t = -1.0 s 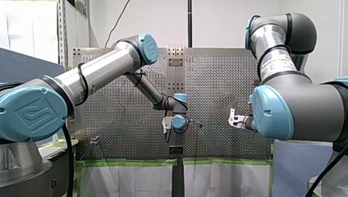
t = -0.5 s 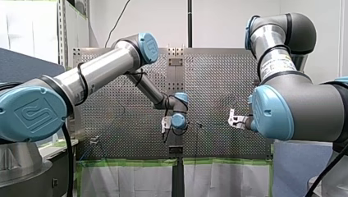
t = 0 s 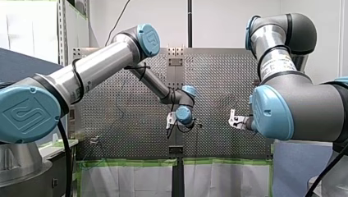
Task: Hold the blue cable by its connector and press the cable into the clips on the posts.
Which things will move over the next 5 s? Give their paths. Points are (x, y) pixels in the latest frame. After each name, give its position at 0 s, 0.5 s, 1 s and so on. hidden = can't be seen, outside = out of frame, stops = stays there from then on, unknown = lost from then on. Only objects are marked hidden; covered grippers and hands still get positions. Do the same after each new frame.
robot's left gripper: (191, 123) (200, 121) (201, 122) (201, 128) (201, 127) (200, 127) (198, 129) (199, 123) (198, 114) (193, 104) (186, 98)

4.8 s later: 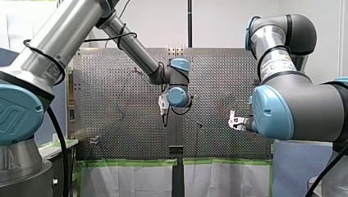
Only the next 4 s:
robot's left gripper: (189, 100) (182, 95) (176, 90) (168, 91) (160, 98) stops
robot's right gripper: (238, 125) (238, 126) (240, 128) (241, 117) (241, 111) stops

